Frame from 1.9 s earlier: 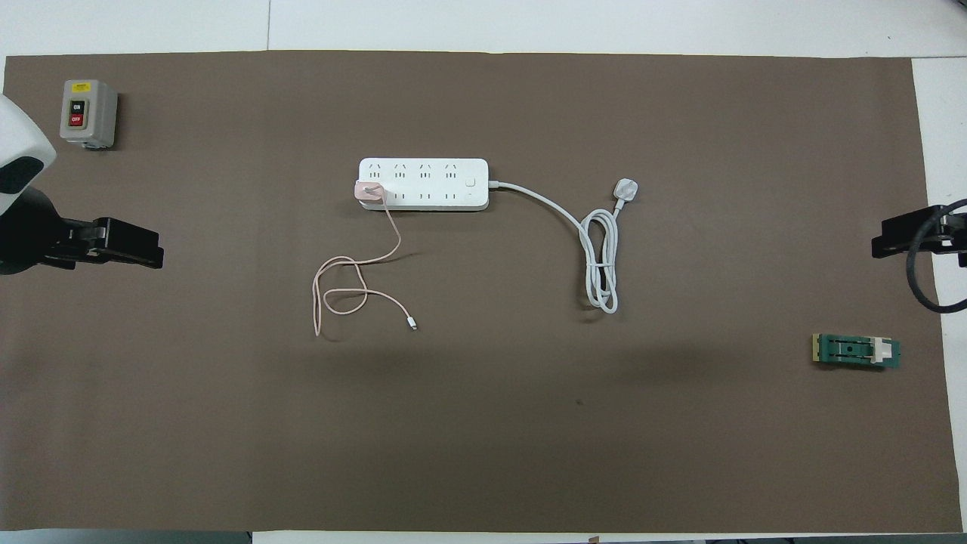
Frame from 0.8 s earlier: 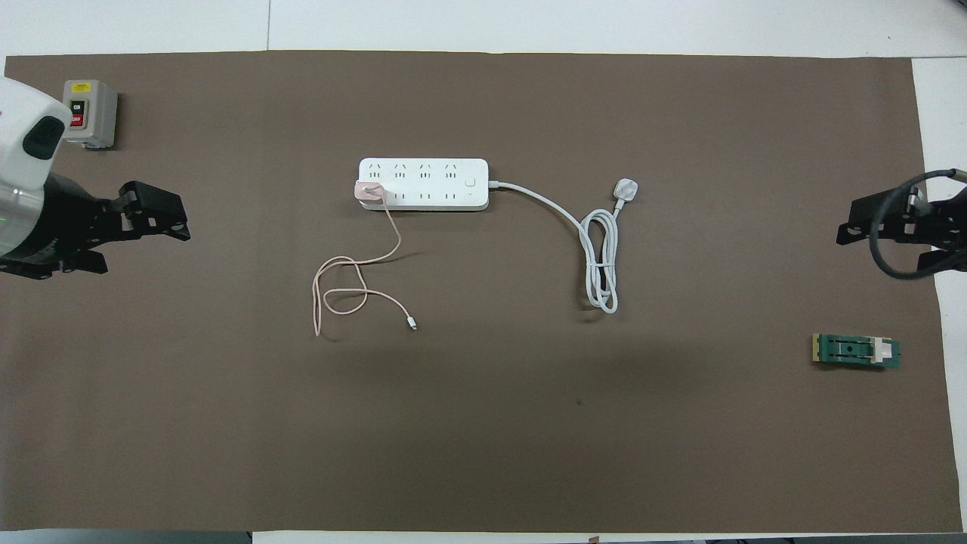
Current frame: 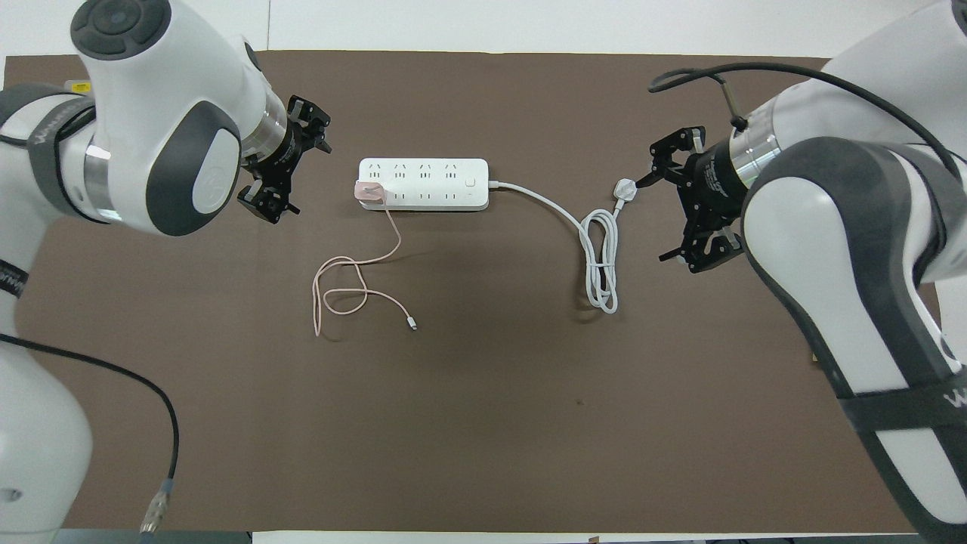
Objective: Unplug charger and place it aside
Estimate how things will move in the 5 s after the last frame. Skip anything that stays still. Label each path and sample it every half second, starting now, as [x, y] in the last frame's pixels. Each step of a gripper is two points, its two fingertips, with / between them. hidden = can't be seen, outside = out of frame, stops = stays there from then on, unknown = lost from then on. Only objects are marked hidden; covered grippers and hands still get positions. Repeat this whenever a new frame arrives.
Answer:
robot's left gripper: [320, 150]/[291, 207] [339, 125]/[331, 180] [355, 131]/[351, 185] [359, 155]/[357, 208] [370, 165]/[369, 217] [371, 174]/[369, 216] [368, 184]/[368, 202] stops
robot's right gripper: [667, 254]/[644, 188] [575, 221]/[567, 159] [518, 213]/[519, 155] [493, 240]/[487, 185] [486, 243]/[479, 188] [481, 231]/[474, 180] [476, 220]/[468, 169] [474, 208]/[466, 157] stops

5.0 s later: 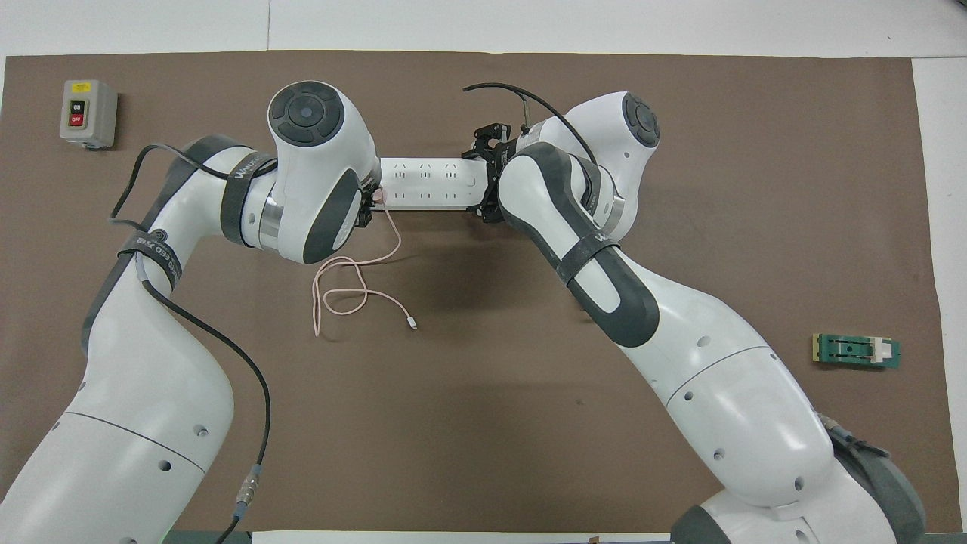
pink charger with cable: [369, 190] [351, 189] [311, 193] [267, 205] [215, 228] [184, 244] [192, 286] [211, 313] [218, 317] [210, 309] [208, 308]
robot's left gripper: [369, 184]/[367, 202] [347, 179]/[344, 198] [326, 183]/[316, 201] [274, 192]/[255, 206] [219, 224]/[196, 229] [198, 237]/[177, 237] [198, 279]/[179, 278] [221, 307]/[204, 306] [227, 307]/[199, 306] [207, 296]/[157, 295] [152, 275]/[93, 277]
robot's right gripper: [470, 207]/[466, 159] [470, 206]/[466, 159] [470, 206]/[466, 159] [472, 203]/[466, 152] [514, 199]/[497, 144] [660, 202]/[609, 165] [772, 207]/[700, 183] [841, 231]/[761, 202] [871, 247]/[789, 217] [912, 240]/[829, 210] [939, 242]/[857, 211]

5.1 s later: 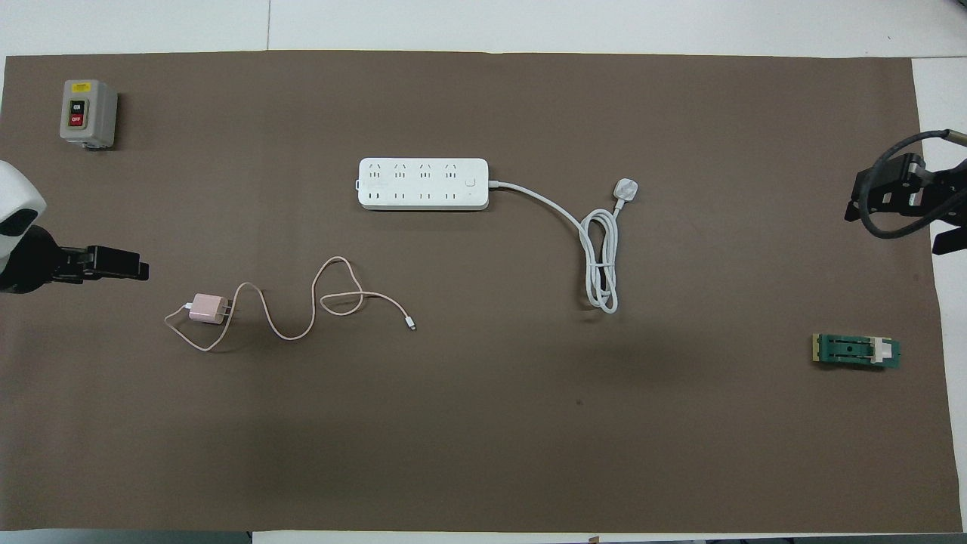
robot's left gripper: [141, 271]/[80, 275] [112, 266]/[36, 282] [112, 268]/[32, 284] [119, 269]/[38, 280] stops
robot's right gripper: [936, 243]/[854, 212] [940, 249]/[856, 219] [938, 249]/[855, 219] [947, 248]/[863, 219] outside/[890, 222] outside/[891, 216] outside/[891, 219] outside/[886, 250] outside/[891, 255] stops

